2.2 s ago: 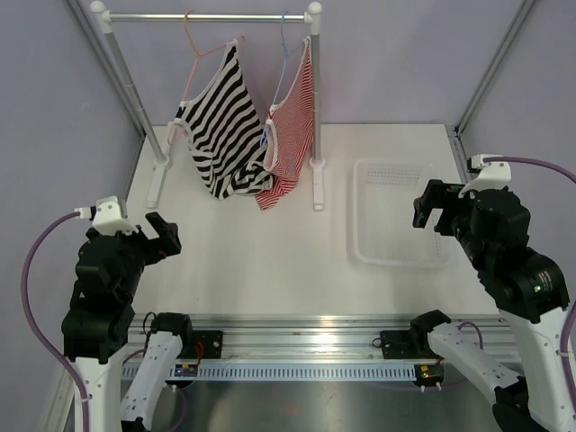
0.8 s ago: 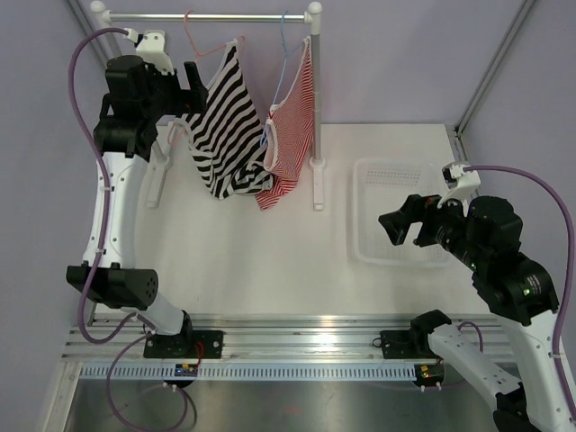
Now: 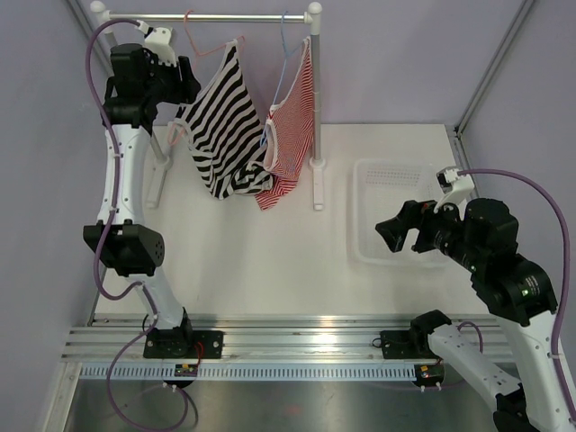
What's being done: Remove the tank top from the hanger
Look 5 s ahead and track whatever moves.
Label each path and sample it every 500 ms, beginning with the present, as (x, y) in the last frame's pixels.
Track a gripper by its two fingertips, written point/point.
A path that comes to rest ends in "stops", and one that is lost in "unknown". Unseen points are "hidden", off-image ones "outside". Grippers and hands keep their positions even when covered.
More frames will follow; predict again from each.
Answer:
black-and-white striped tank top: (224, 135) (224, 134) (222, 137) (215, 154) (207, 201) (209, 258) (220, 266) (223, 262) (229, 254) (239, 251) (255, 254)
pink wire hanger: (203, 76) (201, 73) (195, 73) (181, 93) (171, 157) (178, 226) (198, 232) (201, 232) (207, 223) (208, 195) (201, 141)
robot's left gripper: (181, 83)/(199, 85) (194, 83)/(195, 83) (188, 76)/(189, 76) (176, 99)/(176, 99) (159, 170)/(160, 170) (185, 235)/(186, 235) (201, 234)/(201, 234) (202, 235)/(203, 235) (200, 236)/(200, 236) (201, 230)/(201, 230) (200, 168)/(200, 168)
robot's right gripper: (377, 225)/(409, 219) (372, 223)/(403, 219) (370, 221)/(400, 216) (370, 204)/(402, 199) (333, 177)/(355, 171) (234, 203)/(257, 190) (237, 193)/(247, 188) (254, 182)/(254, 182) (271, 161)/(271, 161) (284, 170)/(284, 170) (289, 182)/(289, 182)

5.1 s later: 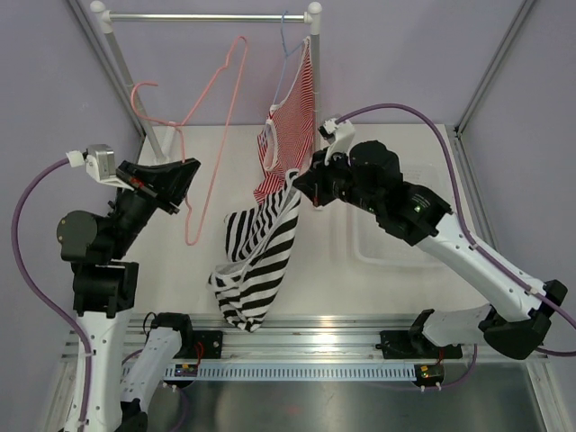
black-and-white striped tank top: (257, 255) (302, 248) (311, 261) (311, 261) (311, 261) (311, 261) (310, 261) (304, 257) (352, 227) (402, 203) (391, 220)
pink wire hanger: (200, 133) (171, 142) (185, 134) (199, 82) (206, 75) (211, 78) stops
robot's left gripper: (196, 159)/(196, 160) (170, 167)/(170, 166) (183, 143)/(184, 143) (198, 82)/(199, 82) (209, 83)/(210, 82) (175, 109)/(208, 100) (155, 208)/(189, 199) (154, 228)/(187, 220) (147, 230)/(182, 219) stops
robot's right gripper: (296, 180)/(296, 180) (305, 201)/(305, 201) (304, 221)/(334, 210) (319, 234)/(348, 222) (320, 240)/(348, 228) (303, 239)/(331, 227) (300, 260)/(326, 247) (306, 253)/(307, 252) (349, 186)/(351, 185) (404, 187)/(407, 187) (381, 191)/(416, 194)

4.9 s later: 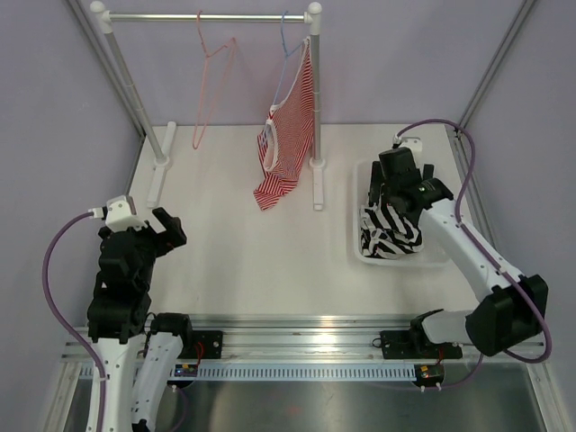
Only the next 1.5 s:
robot's left gripper: (143, 231)/(177, 218) (150, 224)/(185, 215) (152, 230)/(188, 223) (151, 230)/(187, 223)
robot's right gripper: (382, 193)/(416, 195) (417, 191)/(458, 196) (428, 226)/(469, 230) (419, 224)/(459, 227)

